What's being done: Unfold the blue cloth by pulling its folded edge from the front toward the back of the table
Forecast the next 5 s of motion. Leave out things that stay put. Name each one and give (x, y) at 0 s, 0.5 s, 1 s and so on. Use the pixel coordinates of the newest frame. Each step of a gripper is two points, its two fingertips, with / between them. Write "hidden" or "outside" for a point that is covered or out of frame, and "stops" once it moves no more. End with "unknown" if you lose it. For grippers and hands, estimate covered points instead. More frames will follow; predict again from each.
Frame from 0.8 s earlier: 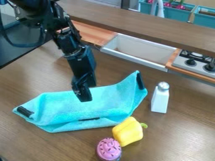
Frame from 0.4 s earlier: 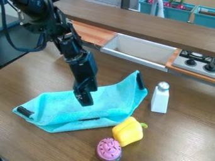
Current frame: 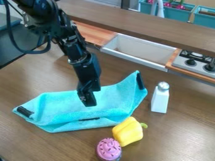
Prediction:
blue cloth: (86, 107) (86, 107) (86, 107) (86, 107) (86, 106) (86, 105) (87, 104) (88, 99) (88, 94) (85, 92) (81, 88)
black robot gripper: (91, 106)/(92, 95) (90, 106)/(92, 95) (91, 113)/(93, 102) (91, 120)/(94, 108) (93, 121)/(94, 116) (93, 118)/(94, 115) (92, 101)/(93, 97) (88, 78)/(89, 75) (82, 62)/(84, 59) (77, 57)/(79, 54) (71, 53)/(73, 50)

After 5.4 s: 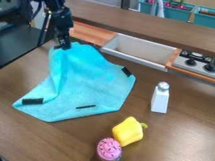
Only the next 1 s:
black robot gripper: (66, 49)/(68, 47) (66, 54)/(69, 48) (67, 57)/(70, 49)

